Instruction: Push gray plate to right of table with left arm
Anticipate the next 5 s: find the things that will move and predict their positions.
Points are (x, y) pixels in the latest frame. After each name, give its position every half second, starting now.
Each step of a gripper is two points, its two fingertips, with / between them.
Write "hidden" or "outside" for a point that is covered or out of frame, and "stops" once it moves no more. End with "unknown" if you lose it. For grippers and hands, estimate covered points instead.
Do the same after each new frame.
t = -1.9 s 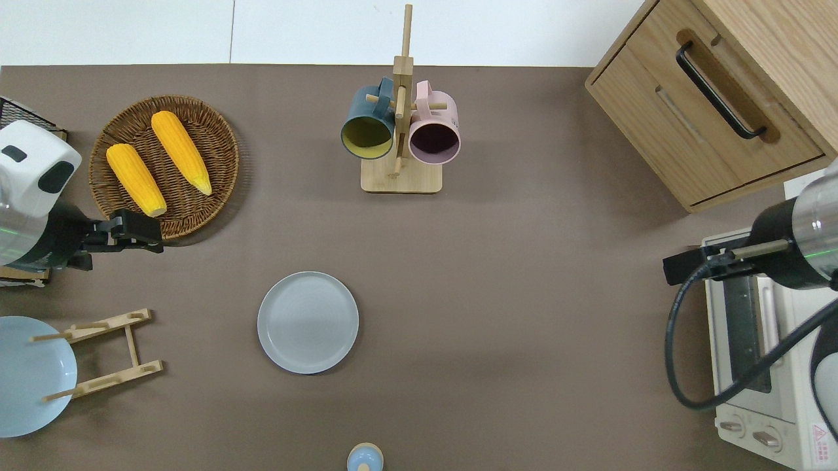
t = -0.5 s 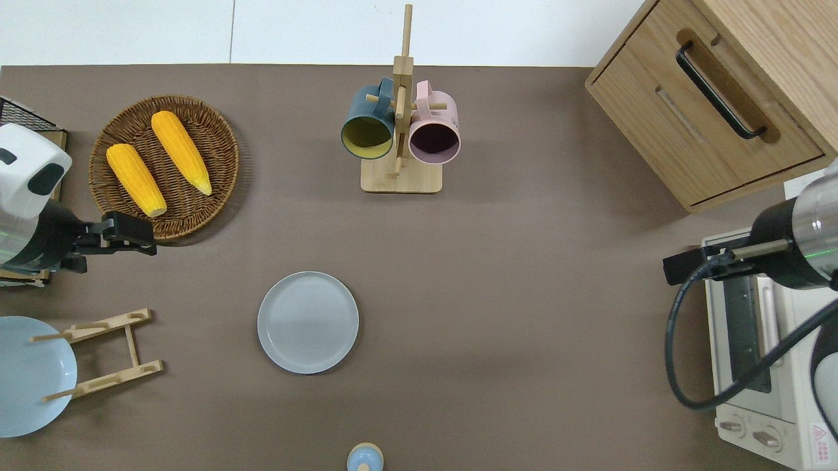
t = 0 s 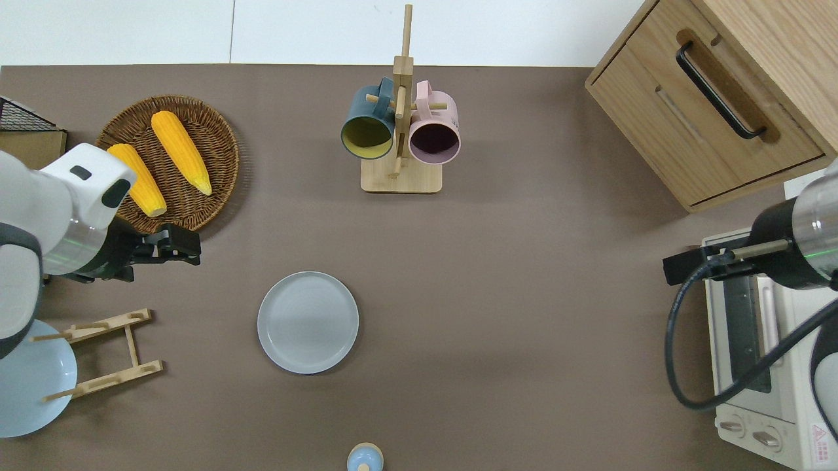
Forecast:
gray plate: (308, 322) (308, 322) (308, 322) (308, 322) (309, 321) (311, 319) (312, 317) (313, 317) (313, 317) (329, 303) (368, 302)
robot's left gripper: (221, 270)/(163, 285) (256, 290)/(204, 305) (274, 307)/(226, 322) (278, 318)/(233, 332) (287, 321)/(247, 334) (272, 323)/(262, 327) (271, 324)/(267, 325) (271, 324)/(267, 325) (271, 324)/(268, 325) (288, 319)/(285, 321) (329, 324)/(326, 325)

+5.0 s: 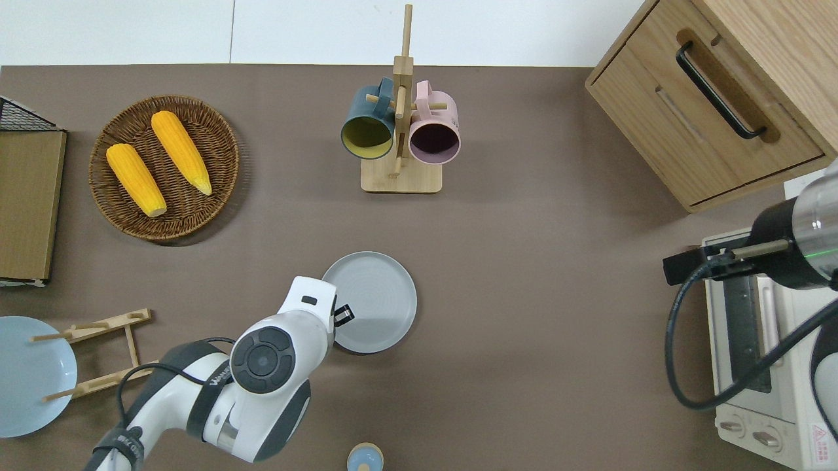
gray plate: (368, 302) (413, 308) (437, 312) (451, 314) (460, 315) stops
robot's left gripper: (329, 324)/(326, 325) (381, 337)/(378, 339) (413, 340)/(410, 342) (422, 344)/(420, 346) (431, 339)/(414, 352) (442, 331)/(405, 360) (424, 314)/(384, 346) (338, 275)/(289, 306) (233, 251)/(172, 275) (143, 246)/(75, 264) (120, 264)/(47, 275)

